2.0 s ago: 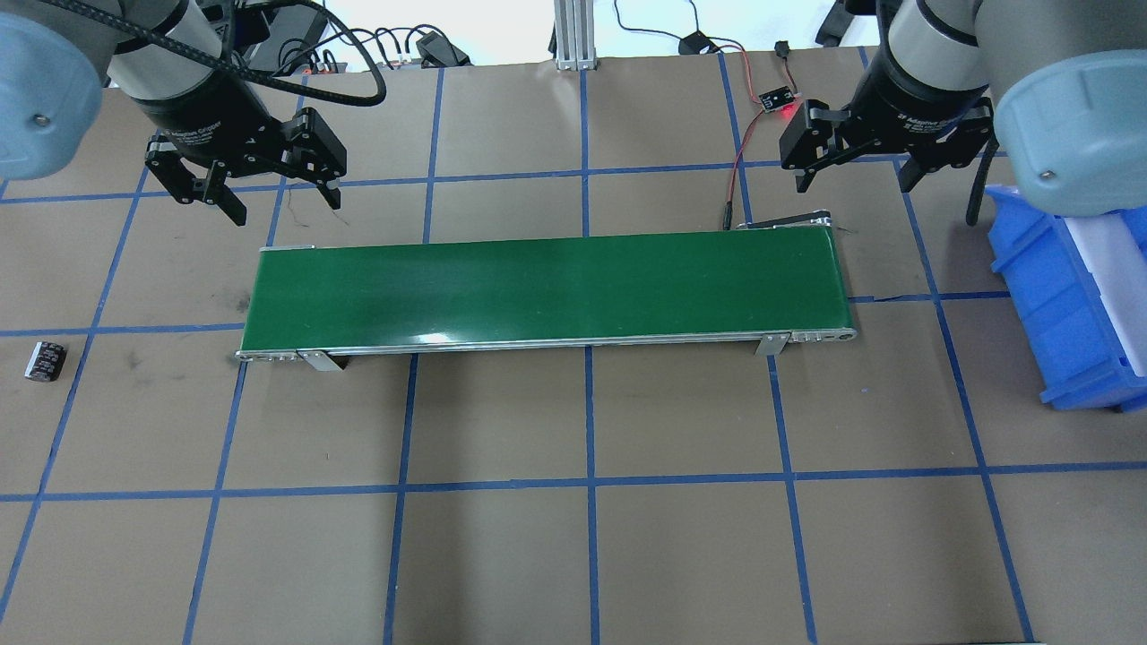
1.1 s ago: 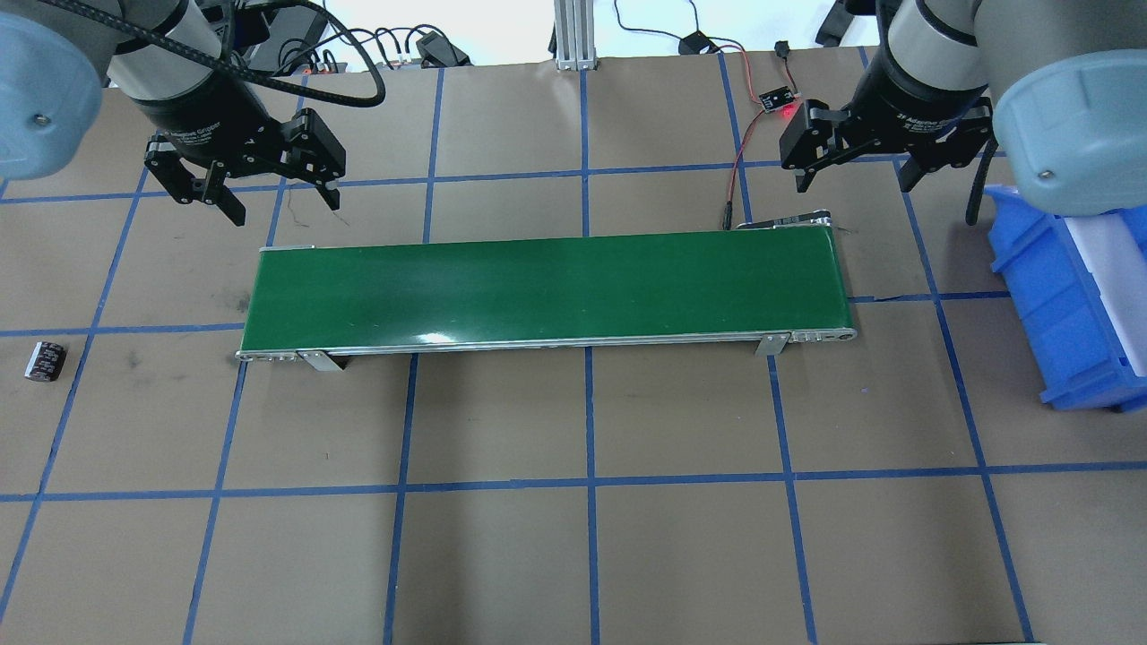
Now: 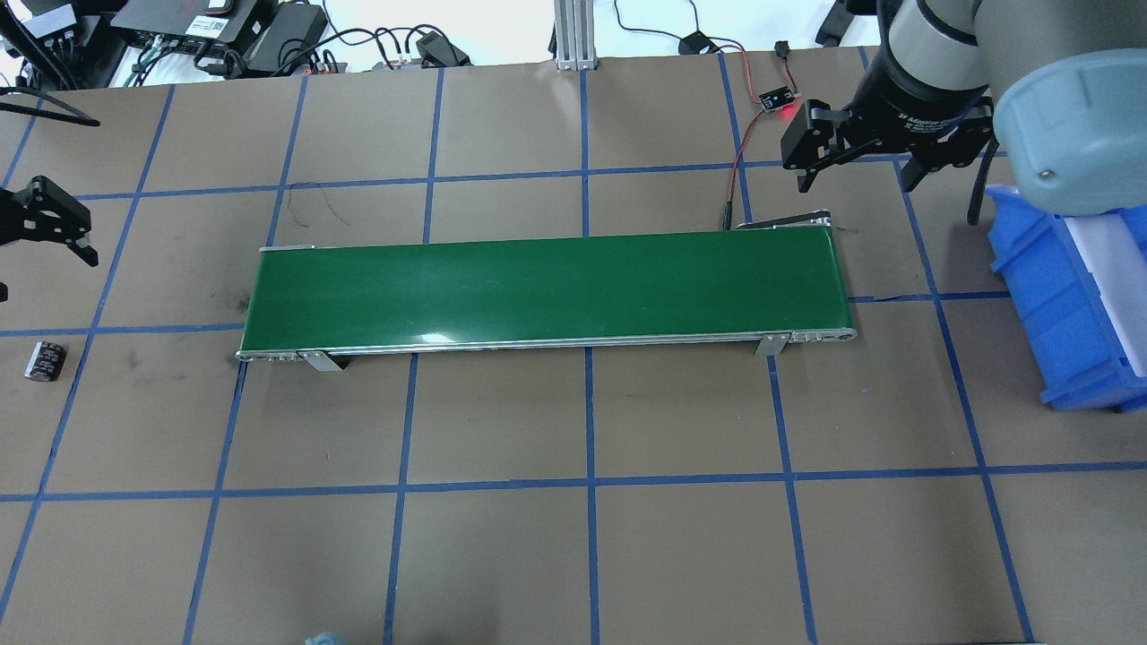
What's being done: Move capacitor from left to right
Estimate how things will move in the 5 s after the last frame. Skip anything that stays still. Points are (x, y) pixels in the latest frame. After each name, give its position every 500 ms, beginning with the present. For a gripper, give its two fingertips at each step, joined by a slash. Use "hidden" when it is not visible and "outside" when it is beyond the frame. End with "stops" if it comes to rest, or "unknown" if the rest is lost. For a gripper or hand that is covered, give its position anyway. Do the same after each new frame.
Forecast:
robot's left gripper: (7, 295)/(91, 262) outside/(32, 275) outside/(25, 283) outside/(39, 296) outside/(38, 337) outside/(50, 368) outside/(52, 363) (2, 313)/(65, 326) (1, 321)/(63, 331) outside/(53, 351) (9, 355)/(68, 357)

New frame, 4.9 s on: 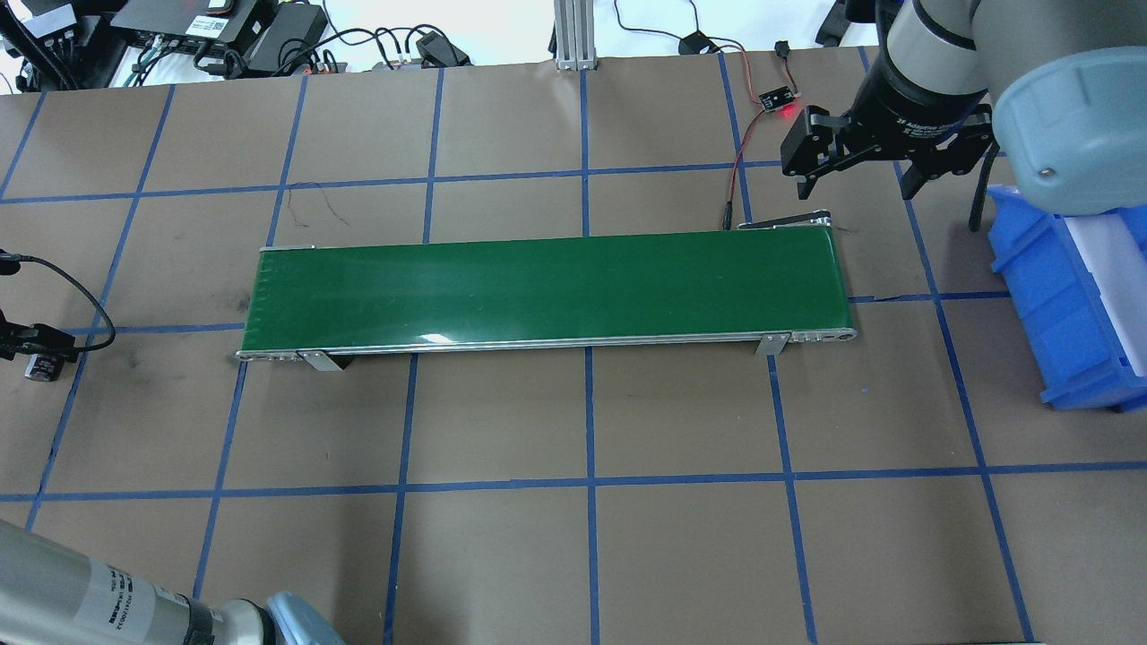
small black capacitor: (45, 362) (47, 362) (43, 367) (16, 351) (41, 298) (109, 273) (183, 255) (230, 261) (271, 271) (300, 278) (304, 279)
robot's left gripper: (9, 355)/(68, 356) (20, 360)/(70, 362) (35, 368)/(59, 369) (4, 356)/(30, 358) (21, 298)/(50, 301) (93, 267)/(122, 271) (178, 253)/(206, 258) (232, 258)/(259, 258) (274, 281)/(300, 276) (293, 285)/(318, 281) (294, 285)/(319, 283)

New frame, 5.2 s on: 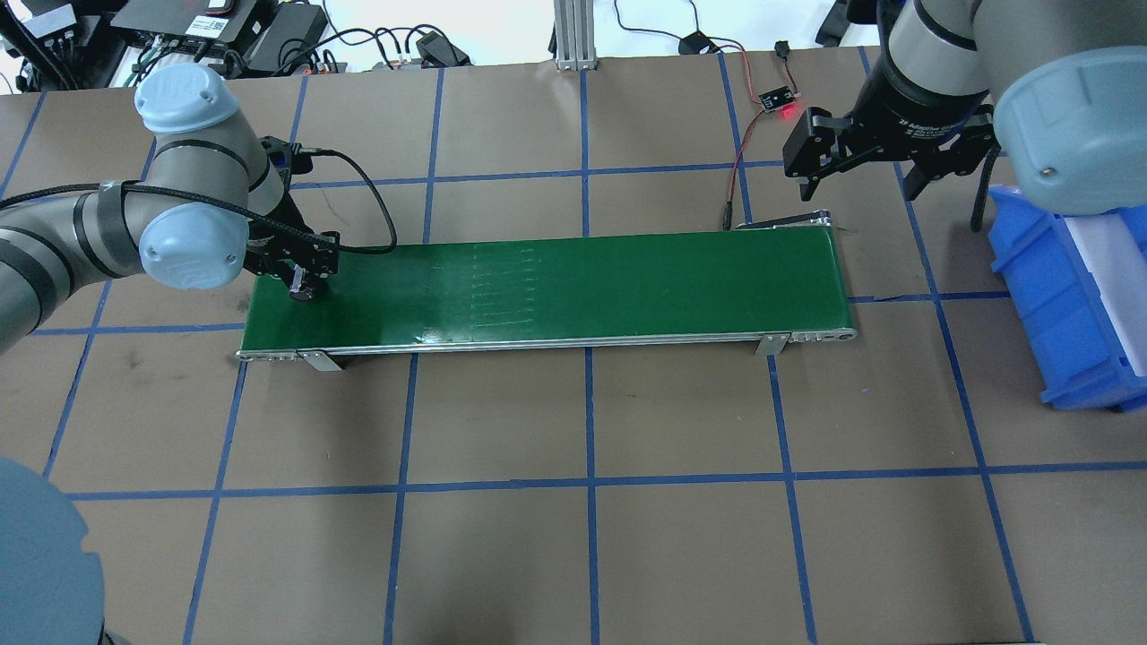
small black capacitor: (305, 279) (309, 281) (341, 281) (373, 281) (393, 279) (425, 278) (452, 277) (480, 277) (507, 276) (538, 273) (567, 272)
robot's left gripper: (294, 285)/(319, 284) (289, 283)/(328, 283) (252, 215)/(324, 216) (171, 80)/(260, 81) (131, 51)/(229, 54) (197, 97)/(284, 79) (229, 188)/(314, 161) (196, 216)/(287, 196) (187, 227)/(280, 209) stops
robot's right gripper: (808, 192)/(904, 192) (808, 192)/(904, 192) (808, 191)/(904, 192) (806, 194)/(901, 192) (781, 217)/(867, 210) (758, 243)/(834, 236) (741, 254)/(812, 250) (734, 259)/(802, 256) (711, 257)/(776, 257) stops

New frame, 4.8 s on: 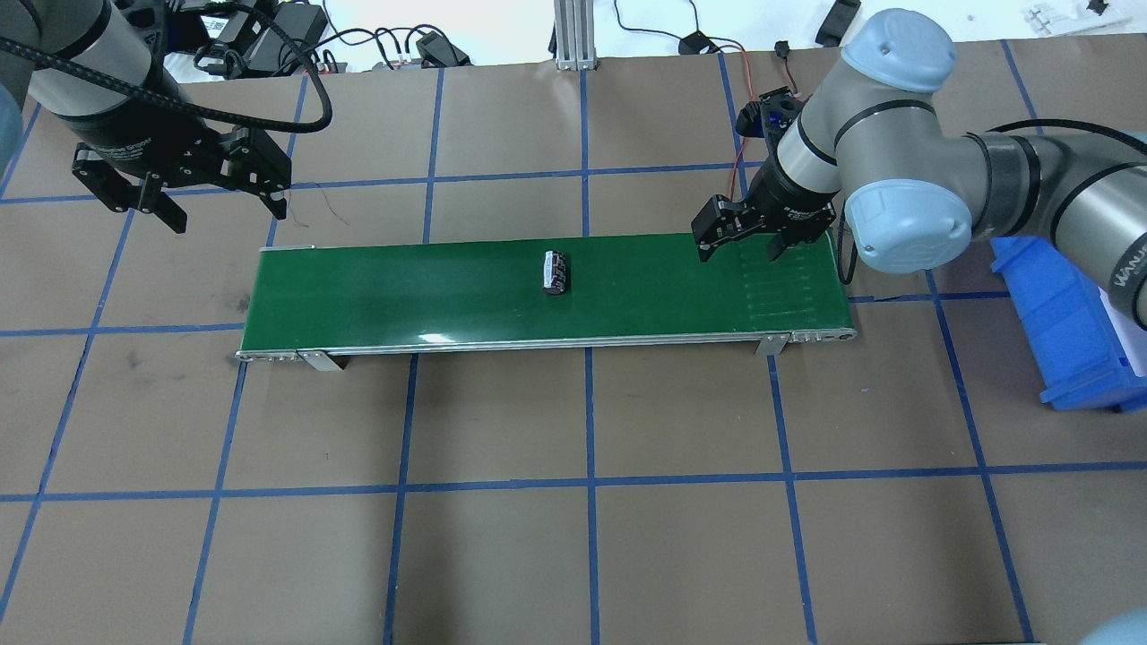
small black capacitor: (556, 272) (585, 272) (610, 271) (637, 270) (667, 268) (696, 267) (726, 267) (742, 261) (794, 247) (928, 225) (1045, 206)
robot's right gripper: (706, 253)/(769, 253) (707, 262)/(769, 262) (707, 264)/(769, 263) (704, 262)/(766, 263) (702, 262)/(764, 262) (701, 263)/(761, 263) (703, 268)/(758, 268) (716, 272)/(749, 272) (741, 249)/(765, 247) (843, 219)/(871, 218) (1044, 214)/(1075, 209)

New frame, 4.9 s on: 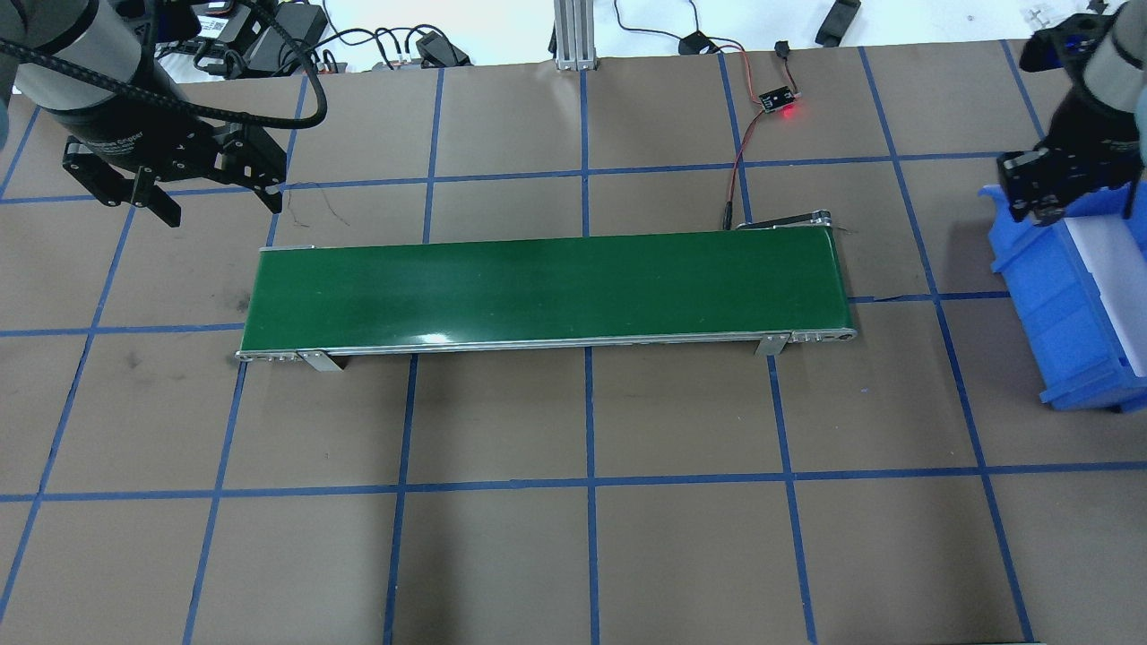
small black capacitor: (1045, 206) hidden hidden (1133, 278) (1121, 281) (1111, 272) (1099, 279) stops
robot's right gripper: (1016, 213)/(1047, 208) outside outside (1123, 288)/(1145, 286) (1102, 289)/(1125, 288) (1098, 268)/(1125, 266) (1124, 242)/outside outside (1134, 166)/outside (969, 153)/(1069, 159) (833, 169)/(929, 177)

